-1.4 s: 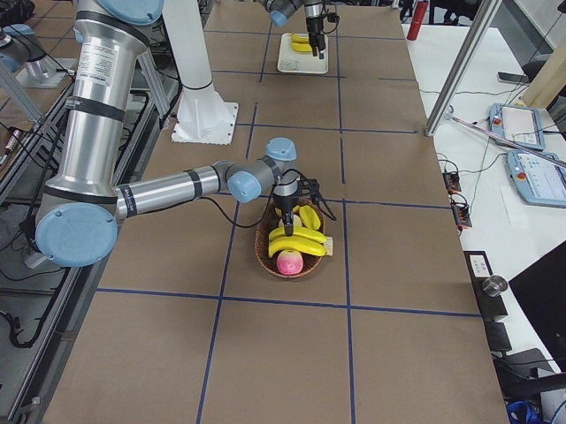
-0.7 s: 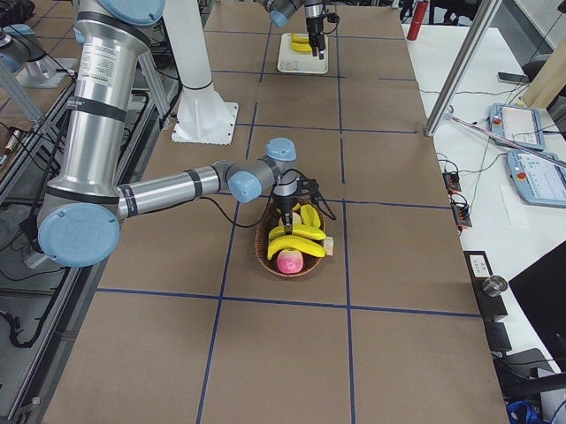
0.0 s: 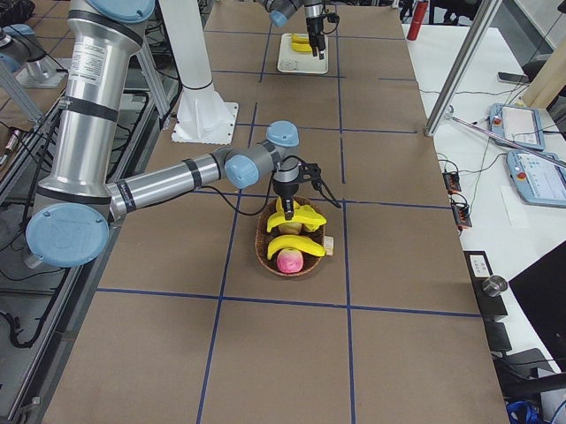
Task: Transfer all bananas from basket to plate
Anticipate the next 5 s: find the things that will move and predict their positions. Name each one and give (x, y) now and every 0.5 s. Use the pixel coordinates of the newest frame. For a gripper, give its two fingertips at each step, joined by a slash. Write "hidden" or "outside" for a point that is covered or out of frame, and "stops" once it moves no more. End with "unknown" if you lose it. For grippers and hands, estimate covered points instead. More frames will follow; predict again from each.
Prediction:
yellow banana: (295, 218) (301, 179) (307, 140) (307, 110) (299, 93) (293, 79) (292, 79) (292, 78) (293, 78) (298, 75) (303, 58)
robot's left gripper: (315, 58)/(321, 61) (316, 58)/(322, 61) (315, 64)/(321, 64) (306, 72)/(314, 65) (302, 77)/(310, 68) (296, 84)/(304, 76) (293, 86)/(300, 79) (294, 85)/(296, 82) (294, 86)/(297, 83) (307, 86)/(309, 85) (319, 65)/(321, 67)
robot's right gripper: (287, 212)/(288, 220) (293, 174)/(294, 183) (299, 127)/(299, 136) (290, 93)/(290, 102) (280, 79)/(280, 88) (276, 73)/(277, 81) (276, 72)/(277, 81) (276, 72)/(277, 81) (276, 62)/(278, 85) (279, 64)/(281, 87) (292, 83)/(290, 104)

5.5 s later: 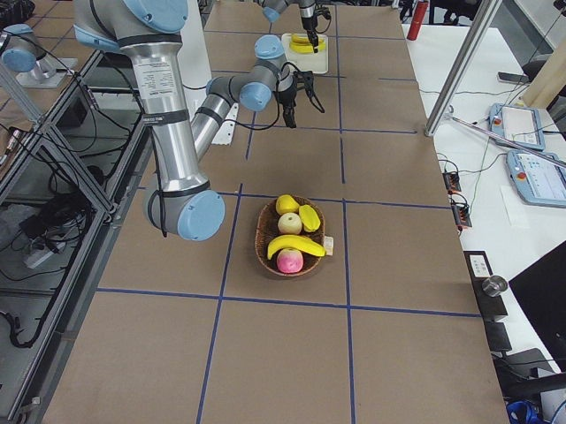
yellow banana: (307, 42) (306, 46) (306, 50) (305, 54) stops
curved yellow banana: (296, 245) (296, 245) (296, 245) (296, 245) (296, 245) (296, 245) (296, 245) (296, 245) (297, 241) (300, 230) (303, 220)
robot's right gripper: (294, 106)/(294, 126) (297, 127)/(298, 147) (295, 149)/(296, 168) (288, 173)/(290, 192) (292, 208)/(294, 225) (292, 225)/(294, 241) (290, 231)/(292, 247) (287, 232)/(289, 247) (285, 235)/(287, 249) (285, 239)/(286, 248) (287, 231)/(288, 239)

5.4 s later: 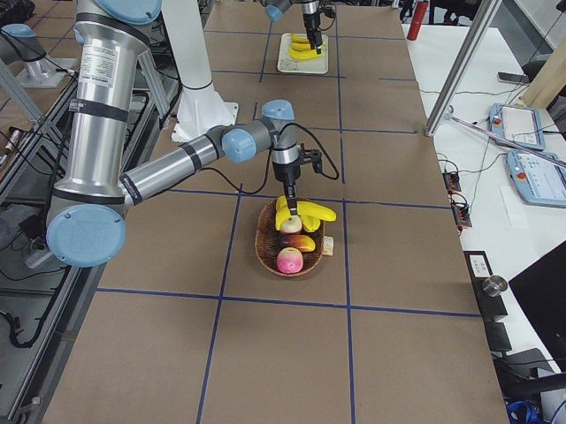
curved yellow banana: (305, 212) (304, 169) (304, 125) (303, 90) (300, 86) (297, 83) (295, 81) (299, 77) (307, 71) (310, 67) (308, 65)
robot's left gripper: (313, 51)/(319, 55) (315, 52)/(320, 56) (313, 61)/(321, 61) (308, 71)/(318, 66) (300, 81)/(310, 76) (293, 84)/(302, 79) (294, 86)/(298, 84) (295, 86)/(298, 84) (307, 82)/(310, 81) (315, 64)/(317, 65) (310, 58)/(312, 60)
robot's right gripper: (294, 206)/(295, 213) (312, 136)/(312, 145) (303, 97)/(303, 107) (285, 80)/(286, 90) (280, 73)/(281, 83) (280, 73)/(280, 83) (280, 72)/(280, 84) (279, 65)/(280, 88) (286, 74)/(286, 97) (301, 91)/(300, 115) (305, 99)/(303, 123)

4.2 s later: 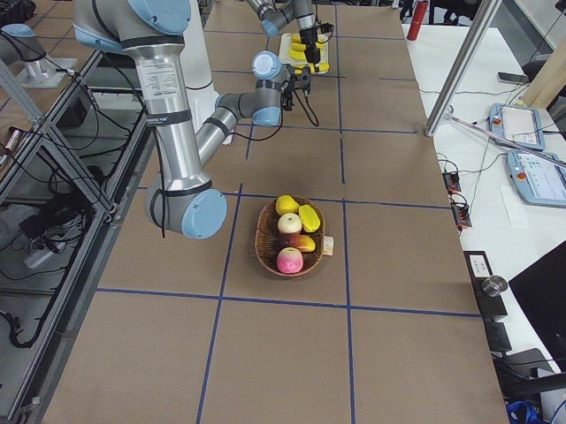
robot's left gripper: (314, 73)/(317, 74) (312, 59)/(314, 61) (309, 58)/(311, 61) (308, 51)/(313, 57) (320, 21)/(322, 26) outside outside stops
robot's right gripper: (293, 81)/(293, 105) (304, 97)/(302, 121) (305, 100)/(304, 124) (313, 107)/(312, 131) (325, 141)/(330, 164) (337, 185)/(347, 211) (327, 231)/(337, 260) (312, 250)/(318, 281) (303, 265)/(306, 298) (297, 276)/(298, 309) (299, 275)/(301, 308)

